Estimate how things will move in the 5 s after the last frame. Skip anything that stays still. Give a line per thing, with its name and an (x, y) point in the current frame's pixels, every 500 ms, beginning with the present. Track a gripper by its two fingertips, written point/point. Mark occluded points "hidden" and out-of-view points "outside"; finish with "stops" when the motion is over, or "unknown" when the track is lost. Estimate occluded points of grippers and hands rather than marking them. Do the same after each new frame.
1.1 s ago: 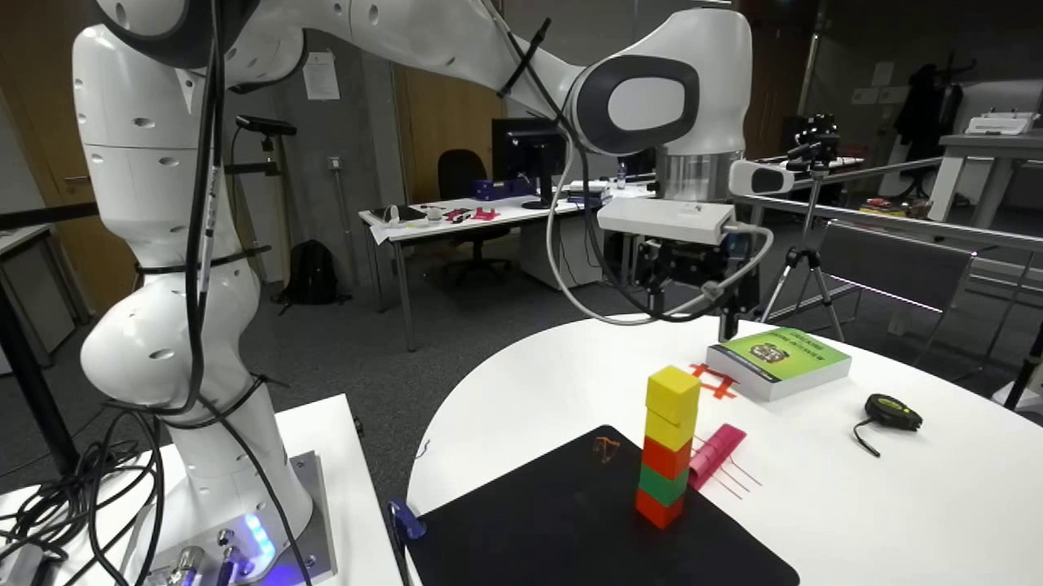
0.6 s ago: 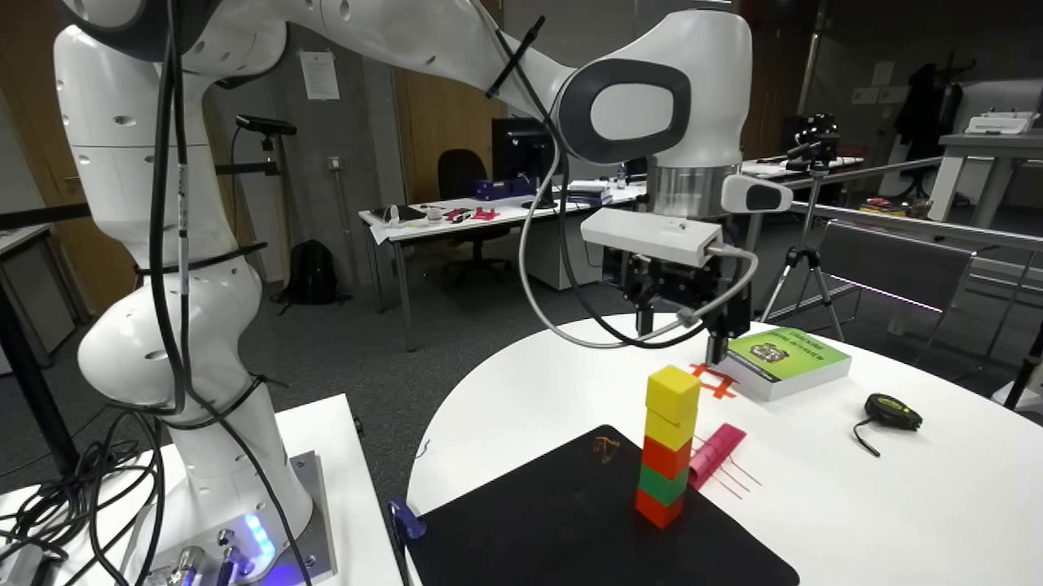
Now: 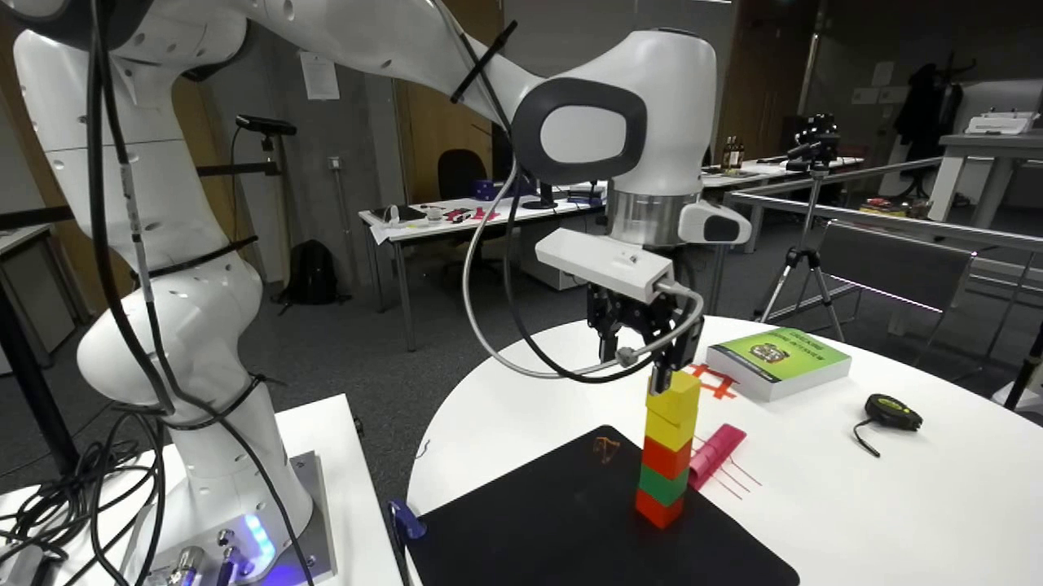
gripper: (658, 395)/(610, 368) (643, 393)/(631, 387) (644, 396)/(643, 395) (645, 402)/(644, 402) (649, 404)/(648, 404) (657, 403)/(656, 402) (661, 403)/(661, 403) (664, 401)/(664, 401) stops

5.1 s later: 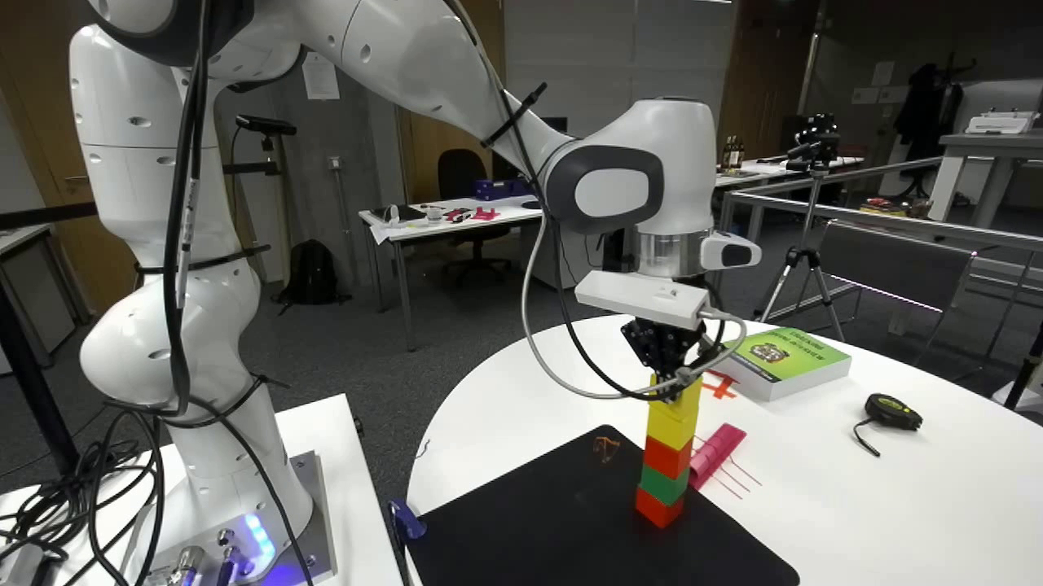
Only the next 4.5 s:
gripper: (670, 402)/(670, 402) (672, 401)/(672, 401) (677, 399)/(676, 399) (678, 385)/(678, 384) (648, 321)/(647, 321) (656, 271)/(656, 271) (668, 266)/(657, 263) (674, 267)/(652, 261) (684, 275)/(636, 262) (695, 274)/(624, 255)

